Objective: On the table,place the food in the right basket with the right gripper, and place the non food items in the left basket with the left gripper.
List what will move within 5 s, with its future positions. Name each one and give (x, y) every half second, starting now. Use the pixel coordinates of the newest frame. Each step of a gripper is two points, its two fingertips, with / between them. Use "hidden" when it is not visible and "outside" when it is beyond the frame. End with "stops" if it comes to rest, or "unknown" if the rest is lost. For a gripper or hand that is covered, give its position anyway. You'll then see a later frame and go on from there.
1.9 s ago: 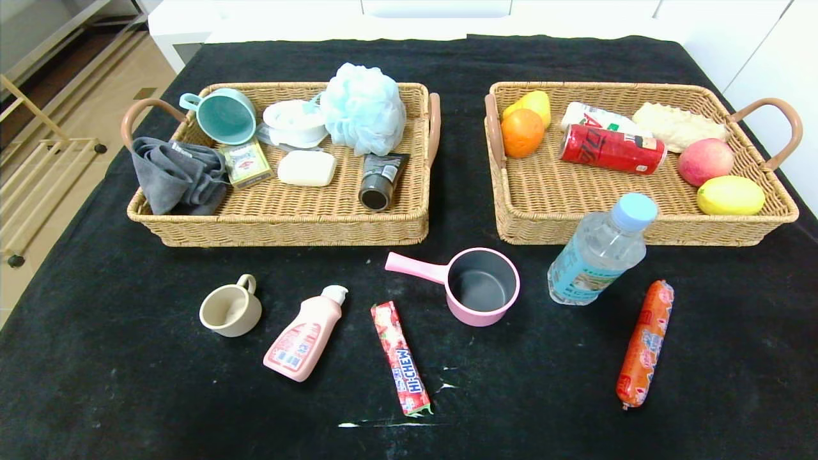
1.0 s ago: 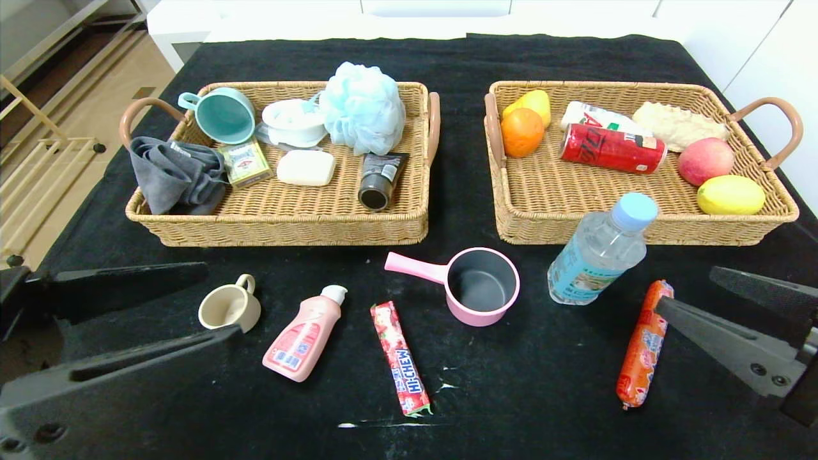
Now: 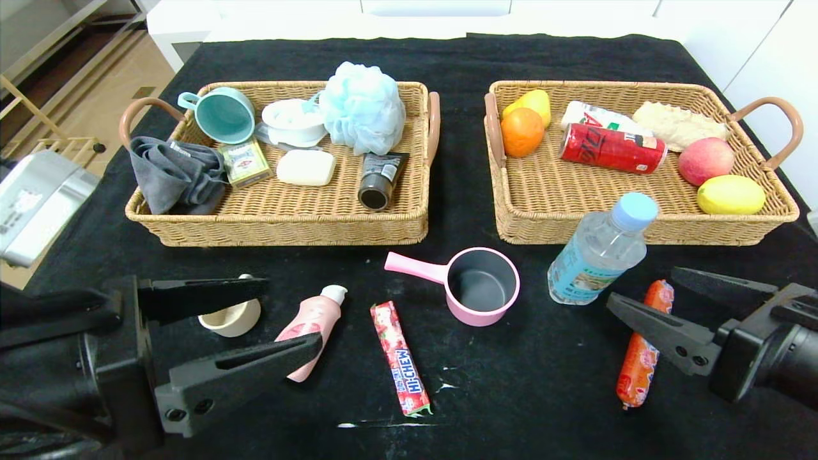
clear water bottle with blue cap: (598, 252) (598, 252) (598, 252) (598, 252) (598, 252) (600, 252) (603, 252) (605, 252) (605, 252) (613, 237) (630, 202)
robot's left gripper: (272, 289)/(322, 345) (267, 289)/(319, 343) (261, 285)/(315, 335) stops
robot's right gripper: (612, 309)/(670, 280) (594, 304)/(661, 279) (586, 275)/(665, 258) (574, 251)/(656, 244) (564, 242)/(644, 242) (558, 236)/(636, 238) (558, 229)/(631, 233) (570, 233)/(618, 234) (567, 236)/(615, 237) (575, 229)/(624, 229) (590, 211)/(642, 210)

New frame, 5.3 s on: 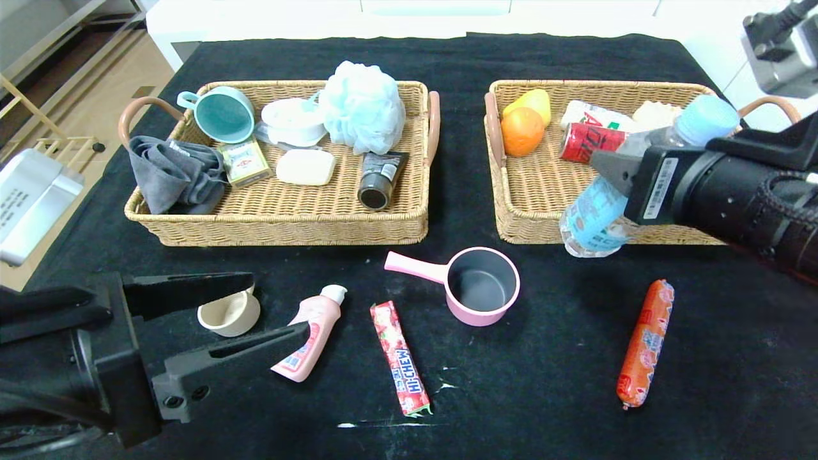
clear water bottle with blue cap: (642, 179) (606, 127) (578, 121) (567, 123) (558, 128) (550, 135) stops
robot's right gripper: (590, 160)/(644, 160) (558, 101)/(608, 105) (539, 101)/(585, 104) (534, 106)/(576, 109) (532, 108)/(576, 111) (526, 111)/(584, 115) (531, 126)/(600, 127) (569, 170)/(647, 172) (614, 234)/(697, 247) (644, 278)/(725, 306) (639, 294)/(718, 334)

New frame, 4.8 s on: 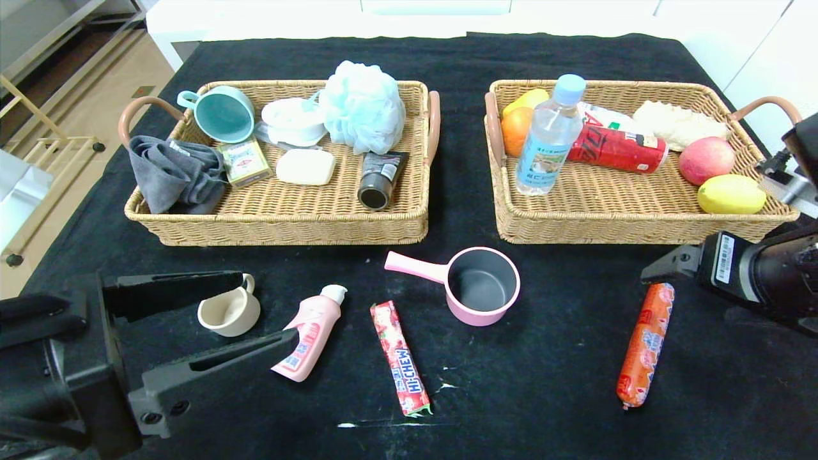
orange wrapped sausage: (645, 344) (645, 344) (645, 344) (645, 344) (647, 345) (648, 346) (653, 338) (667, 317) (675, 282) (676, 226) (653, 175)
robot's right gripper: (645, 283)/(725, 320) (628, 308)/(707, 346) (615, 318)/(692, 355) (614, 322)/(683, 355) (638, 334)/(657, 344) (638, 337)/(655, 345) (638, 336)/(655, 344) (649, 317)/(667, 325) (664, 274)/(683, 284) (663, 221)/(680, 230) (644, 161)/(659, 169)

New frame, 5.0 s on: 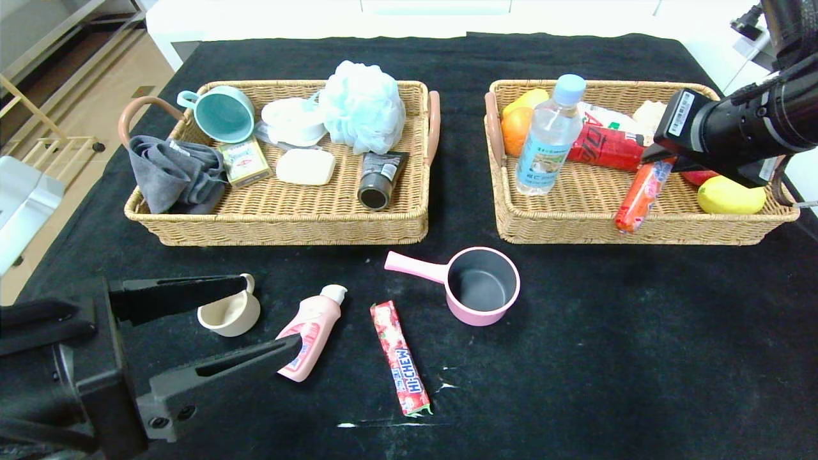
orange wrapped sausage: (653, 175) (650, 148) (640, 158) (628, 177) (619, 195) (627, 207) (631, 213) stops
robot's left gripper: (248, 285)/(301, 345) (247, 285)/(301, 344) (247, 284)/(300, 343) (247, 284)/(300, 344) (246, 284)/(299, 344) (246, 284)/(299, 343) (247, 285)/(301, 344) (241, 282)/(294, 346) (231, 278)/(285, 346) (223, 283)/(281, 347) (198, 287)/(264, 342)
robot's right gripper: (644, 161)/(659, 169) (647, 121)/(661, 130) (639, 120)/(653, 128) (626, 122)/(657, 140) (613, 125)/(663, 153) (608, 147)/(670, 172) (593, 207)/(660, 207) (552, 283)/(610, 247) (588, 369)/(629, 296) (635, 379)/(661, 302) (647, 362)/(675, 292)

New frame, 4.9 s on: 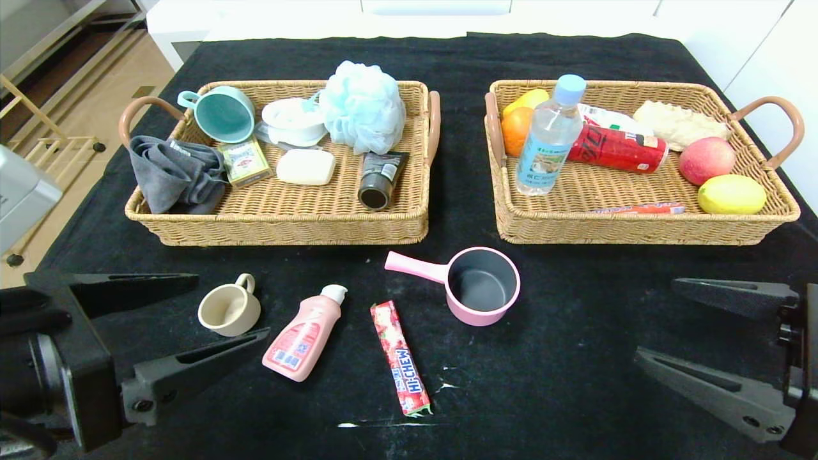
robot's left gripper: (202, 282)/(268, 337) (170, 288)/(250, 327) (132, 315)/(220, 333) (121, 330)/(205, 334) (147, 311)/(225, 313) (151, 306)/(226, 307) (164, 305)/(236, 306) (185, 308)/(231, 308) (210, 310)/(215, 310) stops
robot's right gripper: (645, 365)/(673, 293) (649, 353)/(679, 286) (644, 354)/(675, 289) (637, 355)/(669, 291) (638, 340)/(672, 279) (633, 340)/(668, 282) stops

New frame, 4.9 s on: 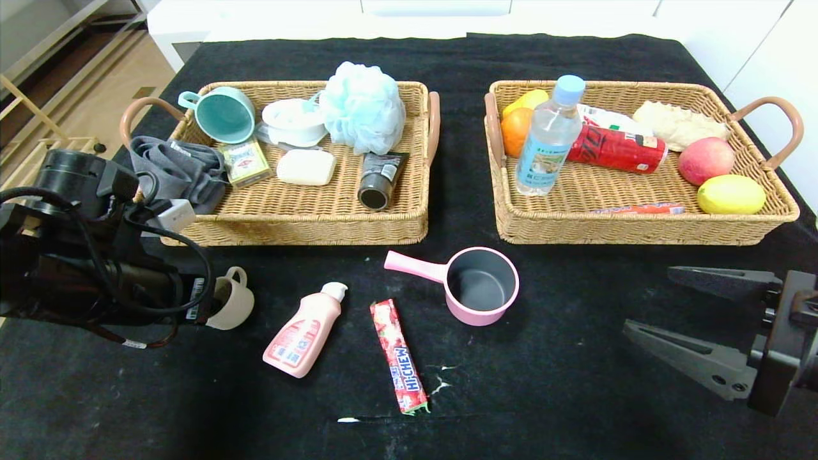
small beige cup: (227, 300) (219, 293) (199, 266) (215, 200) (263, 158) (298, 135) (317, 134) (319, 152) (334, 159) stops
robot's left gripper: (213, 308)/(218, 308) (205, 297)/(210, 298) (193, 267)/(198, 268) (204, 208)/(209, 208) (257, 158)/(262, 158) (290, 130)/(295, 130) (308, 138)/(313, 138) (306, 142)/(318, 144) (289, 142)/(333, 146) (272, 152)/(328, 158) (238, 194)/(305, 208)
robot's right gripper: (633, 335)/(669, 280) (633, 336)/(669, 281) (634, 336)/(670, 280) (638, 334)/(673, 277) (640, 328)/(677, 273) stops

